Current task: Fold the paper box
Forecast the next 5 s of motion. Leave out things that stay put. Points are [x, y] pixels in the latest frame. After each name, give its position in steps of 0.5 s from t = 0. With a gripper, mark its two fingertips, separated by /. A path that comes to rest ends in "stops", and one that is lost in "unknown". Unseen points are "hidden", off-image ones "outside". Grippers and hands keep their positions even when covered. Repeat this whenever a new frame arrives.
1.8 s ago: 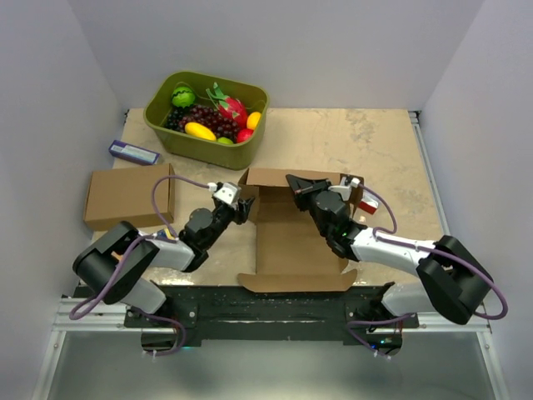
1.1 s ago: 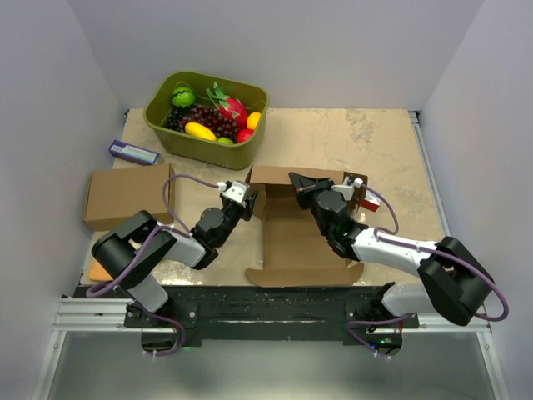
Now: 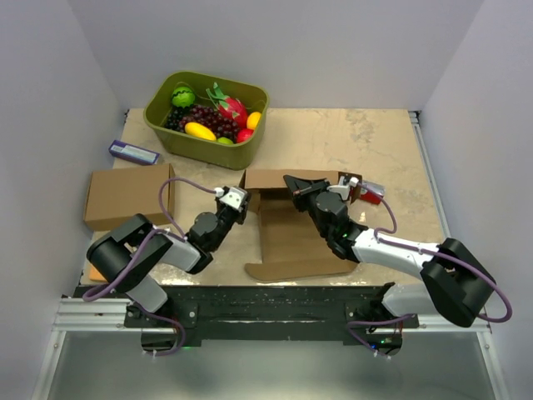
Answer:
unfolded brown cardboard box: [301, 221] [289, 229] [285, 234] [285, 229] [286, 222] [290, 220] [296, 212] [296, 213] [291, 221] stops
robot's left gripper: [243, 189]/[251, 193] [240, 183]/[255, 195] [245, 177]/[256, 187] [238, 174]/[250, 181] stops
robot's right gripper: [284, 179]/[284, 179] [281, 181]/[281, 181] [278, 184]/[278, 185] [270, 202]/[285, 209] [222, 252]/[244, 249] [246, 250]/[253, 248] [261, 246]/[266, 246] [269, 237]/[284, 237] [234, 252]/[239, 249] [238, 258]/[240, 256] [253, 252]/[254, 252]

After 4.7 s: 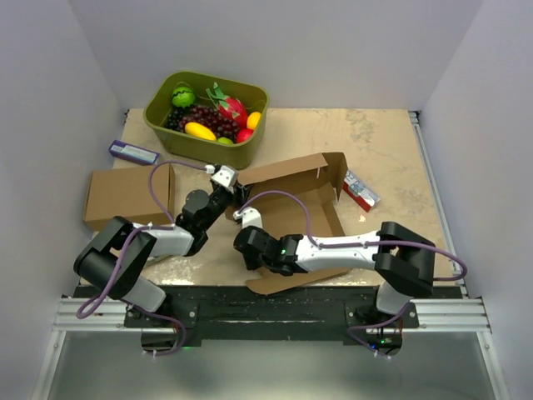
unfolded brown cardboard box: [291, 220] [294, 216] [297, 213] [299, 208] [299, 208] [300, 205] [301, 204] [301, 202] [301, 200] [301, 201] [298, 222]
robot's right gripper: [245, 255]/[247, 254] [259, 249]/[259, 249] [266, 246]/[266, 246] [266, 246]/[267, 246] [267, 238]/[273, 238] [274, 243]/[275, 243] [276, 242]/[277, 242] [279, 238]/[279, 239] [281, 237]/[281, 237] [279, 237]/[280, 237] [289, 201]/[303, 210]

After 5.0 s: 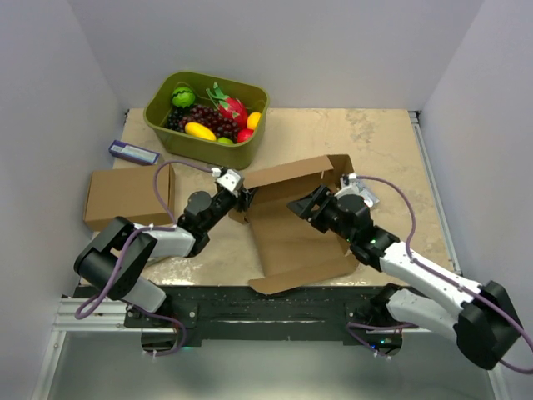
unfolded brown cardboard box: [298, 222] [300, 230] [308, 235] [312, 237] [312, 238] [311, 238] [313, 237] [317, 236] [318, 234] [319, 231] [324, 225]
robot's left gripper: [245, 177]/[257, 186] [253, 180]/[264, 190] [261, 185]/[271, 196] [260, 182]/[277, 202] [232, 183]/[252, 202] [225, 196]/[241, 210] [244, 197]/[253, 209] [258, 200]/[264, 208] [258, 196]/[265, 202] [259, 194]/[266, 198] [264, 188]/[272, 192]
robot's right gripper: [289, 204]/[302, 213] [290, 184]/[302, 196] [302, 185]/[304, 189] [308, 185]/[308, 186] [308, 185]/[308, 186] [308, 185]/[308, 187] [308, 185]/[308, 187] [309, 184]/[309, 185] stops

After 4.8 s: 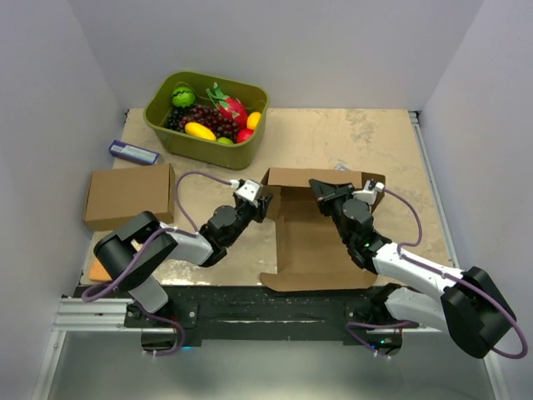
unfolded brown cardboard box: [321, 227] [329, 220] [335, 214] [337, 214] [339, 214] [342, 213] [344, 213] [338, 217] [330, 222] [325, 225] [322, 227]
red and silver toothpaste carton: [357, 184] hidden hidden hidden hidden hidden hidden hidden [360, 169] stops
robot's left gripper: [263, 189]/[271, 193] [272, 188]/[279, 192] [277, 189]/[283, 193] [278, 190]/[284, 194] [278, 190]/[284, 194] [280, 191]/[285, 194] [285, 190]/[290, 193] [282, 189]/[287, 192] [271, 189]/[276, 191] [268, 190]/[273, 193] [266, 190]/[273, 197]
robot's right gripper: [310, 181]/[311, 183] [304, 188]/[305, 190] [306, 189]/[308, 194] [323, 178]/[329, 191] [330, 163]/[334, 176] [330, 157]/[330, 158] [336, 162]/[336, 162] [328, 166]/[328, 166] [319, 173]/[319, 174] [316, 176]/[316, 176] [315, 176]/[315, 177]

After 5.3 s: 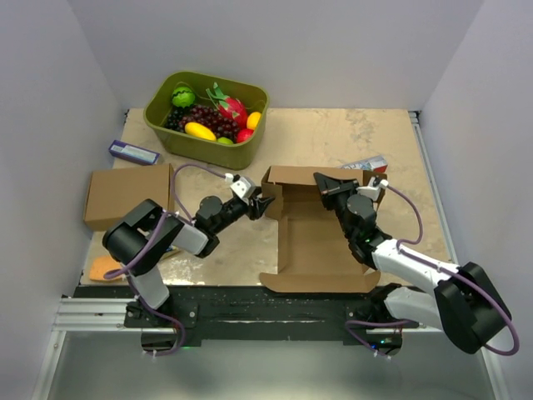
unfolded brown cardboard box: [321, 227] [322, 224] [322, 221] [319, 219] [314, 219] [310, 219] [310, 219] [310, 219] [306, 221] stops
robot's left gripper: [267, 188]/[275, 196] [272, 184]/[279, 191] [273, 180]/[279, 185] [267, 180]/[273, 183] [259, 180]/[266, 183] [257, 186]/[262, 189] [258, 185]/[264, 190] [261, 183]/[270, 191] [264, 184]/[266, 185] [263, 185]/[272, 192] [265, 186]/[275, 195]
robot's right gripper: [314, 176]/[314, 176] [314, 173]/[314, 174] [314, 170]/[314, 170] [310, 172]/[310, 173] [305, 176]/[305, 177] [300, 179]/[300, 179] stops

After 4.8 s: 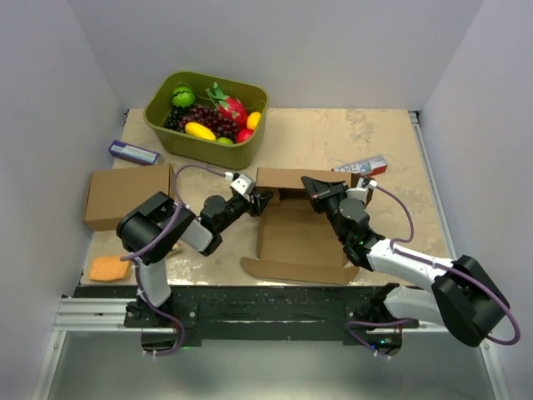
unfolded brown cardboard box: [305, 223] [306, 223] [308, 229] [307, 237] [304, 235] [302, 225] [302, 227] [298, 226] stops
robot's left gripper: [264, 186]/[274, 194] [266, 186]/[272, 190] [267, 192]/[271, 194] [266, 196]/[270, 198] [264, 194]/[269, 197] [256, 189]/[261, 190] [258, 191]/[263, 192] [253, 191]/[257, 192] stops
robot's right gripper: [301, 180]/[301, 180] [301, 178]/[301, 179] [296, 183]/[298, 186] [287, 214]/[290, 216] [274, 231]/[283, 232] [267, 231]/[268, 231] [266, 212]/[266, 212] [259, 203]/[259, 203] [261, 202]/[265, 203] [266, 201]/[269, 202] [261, 198]/[263, 198]

